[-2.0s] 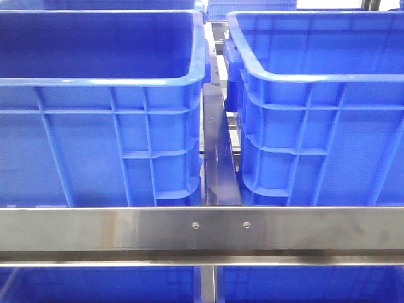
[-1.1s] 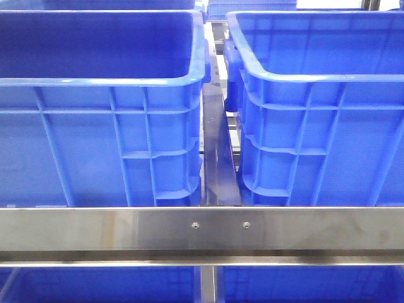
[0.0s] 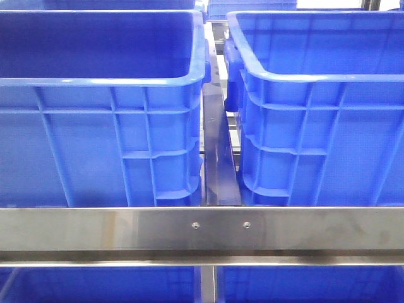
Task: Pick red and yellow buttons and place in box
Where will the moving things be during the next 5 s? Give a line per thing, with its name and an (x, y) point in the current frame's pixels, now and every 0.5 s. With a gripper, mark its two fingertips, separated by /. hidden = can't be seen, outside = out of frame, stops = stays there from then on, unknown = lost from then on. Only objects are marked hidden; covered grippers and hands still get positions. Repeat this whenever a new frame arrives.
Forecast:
left gripper: outside outside outside (45, 75)/(92, 75) (56, 111)/(103, 110) (61, 125)/(108, 123) (71, 132)/(99, 131) (83, 86)/(102, 85) (94, 18)/(111, 18) outside outside

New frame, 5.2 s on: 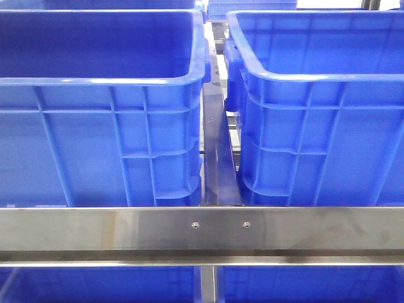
red push button: hidden hidden hidden hidden hidden hidden hidden hidden (235, 3) (249, 5) (310, 3)

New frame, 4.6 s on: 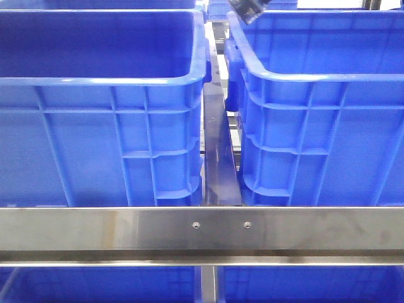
red push button: (252, 6) (325, 3) (348, 22) (338, 57) (331, 67) (336, 80) stops
right gripper: outside outside outside (326, 46)/(355, 47) (319, 59)/(347, 60) (323, 74)/(351, 75) (334, 35)/(377, 37) (342, 4)/(398, 6) outside outside outside

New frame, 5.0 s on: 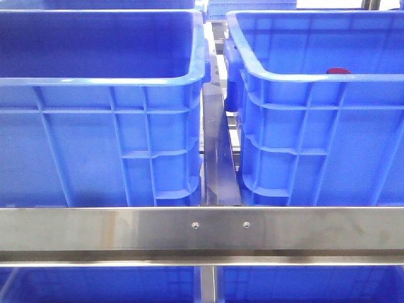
left gripper: outside outside outside outside (0, 112)/(27, 115) (0, 112)/(22, 115) (0, 121)/(21, 123) (0, 106)/(18, 106) (0, 74)/(15, 73) outside outside

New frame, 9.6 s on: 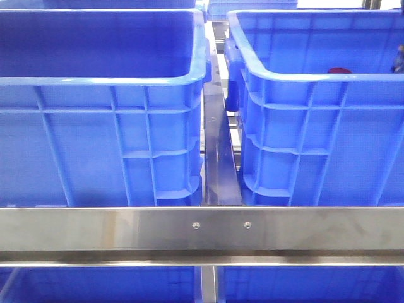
yellow push button: (401, 60) hidden hidden hidden hidden (390, 80) stops

